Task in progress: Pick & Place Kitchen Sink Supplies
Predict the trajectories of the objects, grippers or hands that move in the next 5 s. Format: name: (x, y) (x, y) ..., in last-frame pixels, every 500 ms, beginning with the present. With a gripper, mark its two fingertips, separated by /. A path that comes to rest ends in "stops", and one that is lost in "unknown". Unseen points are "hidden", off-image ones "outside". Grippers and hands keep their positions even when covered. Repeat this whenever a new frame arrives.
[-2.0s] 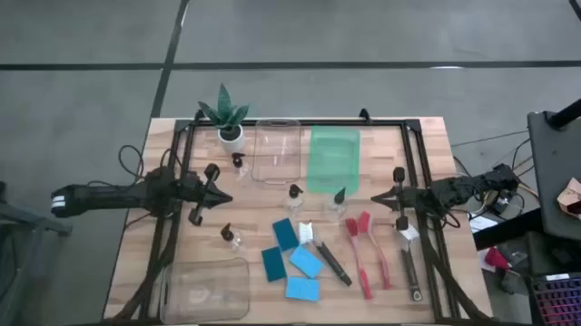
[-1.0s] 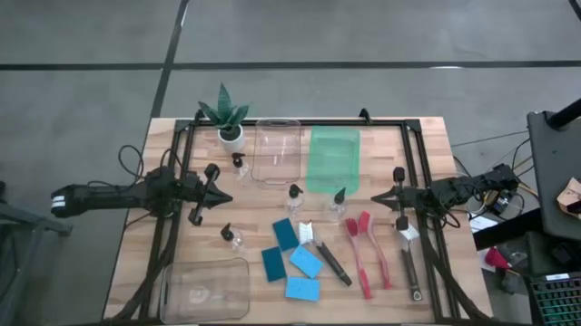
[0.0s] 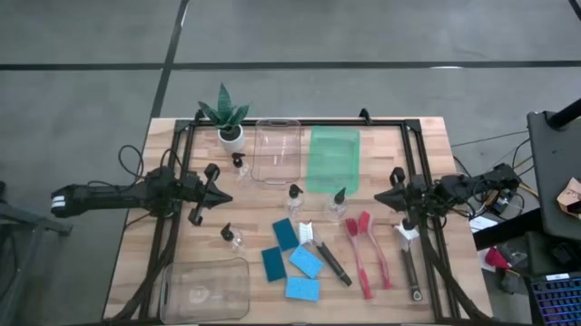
round clear soap dispenser: (337, 206) (337, 206) (337, 206) (337, 206) (337, 207) (337, 200) (338, 182) (340, 163) (341, 150) (341, 143) (341, 137)
robot's right gripper: (374, 199)/(374, 198) (359, 208)/(358, 197) (343, 210)/(345, 194) (330, 205)/(335, 190) (331, 200)/(335, 192) (331, 199)/(334, 191) (333, 191)/(336, 183) (339, 160)/(344, 153) (340, 131)/(345, 126) (337, 124)/(341, 119) (337, 123)/(342, 118)

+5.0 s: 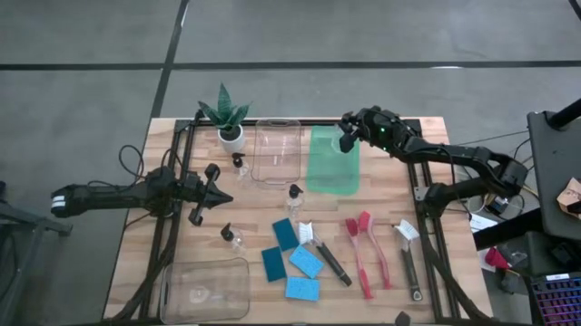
robot's right gripper: (337, 123)/(342, 118) (343, 123)/(348, 120) (343, 125)/(348, 121) (342, 125)/(351, 118) (343, 122)/(354, 111) (327, 163)/(329, 145) (311, 196)/(311, 178) (292, 204)/(292, 188) (288, 202)/(288, 189) (288, 199)/(289, 191) (298, 192)/(298, 184)

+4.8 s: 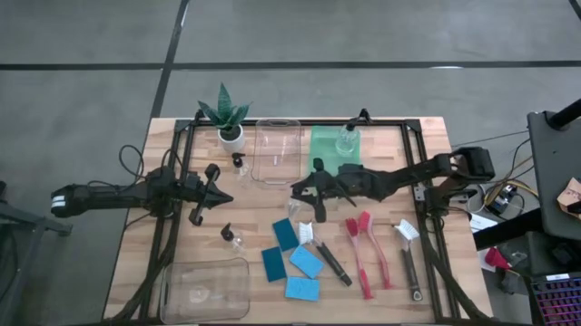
slim clear soap dispenser: (295, 202) (311, 179) (322, 156) (324, 144) stops
robot's right gripper: (291, 195)/(291, 187) (312, 172)/(314, 164) (320, 143)/(325, 137) (317, 135)/(322, 130) (319, 129)/(325, 125) (318, 130)/(323, 127) (316, 132)/(325, 126) (316, 141)/(327, 131) (321, 148)/(332, 136) (311, 169)/(319, 154) (302, 187)/(305, 171)

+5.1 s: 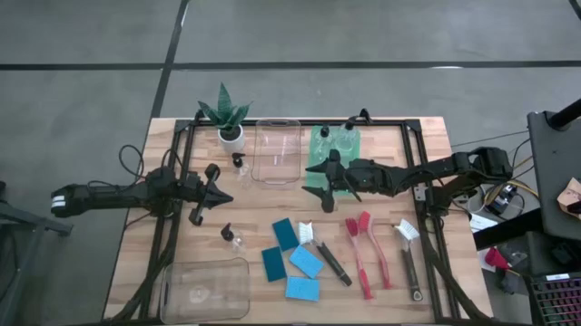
robot's left gripper: (235, 201)/(235, 201) (235, 201)/(235, 201) (235, 201)/(235, 201) (235, 201)/(235, 201) (235, 201)/(235, 201) (231, 196)/(231, 196) (236, 182)/(236, 182) (228, 166)/(231, 178) (230, 148)/(236, 163) (234, 145)/(239, 159) (236, 149)/(239, 160)
robot's right gripper: (302, 187)/(305, 171) (308, 193)/(310, 178) (311, 201)/(313, 187) (317, 202)/(317, 189) (321, 195)/(321, 193) (328, 195)/(328, 195) stops

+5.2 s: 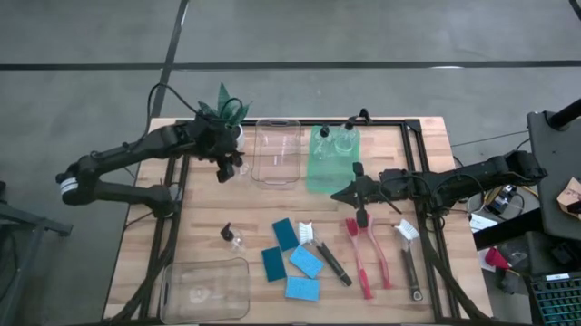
slim clear soap dispenser: (241, 168) (224, 167) (245, 164) (272, 163) (300, 161) (317, 161) (331, 161) (341, 162) (345, 163) (343, 165) (342, 169)
robot's left gripper: (238, 153)/(240, 160) (238, 153)/(239, 154) (251, 144)/(251, 145) (270, 140)/(270, 142) (299, 143)/(299, 145) (318, 145)/(318, 147) (336, 148)/(337, 150) (349, 149)/(349, 151) (351, 145)/(352, 146) (351, 151)/(352, 153) (352, 156)/(352, 158)
robot's right gripper: (331, 197)/(331, 197) (331, 197)/(331, 197) (332, 195)/(332, 195) (340, 191)/(340, 191) (346, 188)/(346, 187) (348, 187)/(348, 187) (354, 182)/(354, 182) stops

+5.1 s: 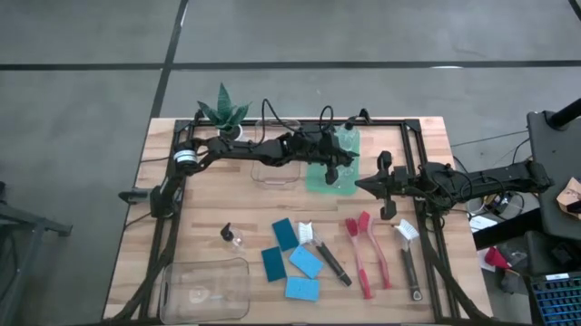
robot's left gripper: (352, 156)/(353, 159) (351, 154)/(352, 163) (345, 165)/(346, 175) (342, 165)/(342, 174) (331, 157)/(331, 167) (292, 171)/(292, 182) (258, 198)/(260, 208) (223, 215)/(231, 223) (225, 221)/(234, 229) (222, 226)/(231, 234) (222, 231)/(229, 238)

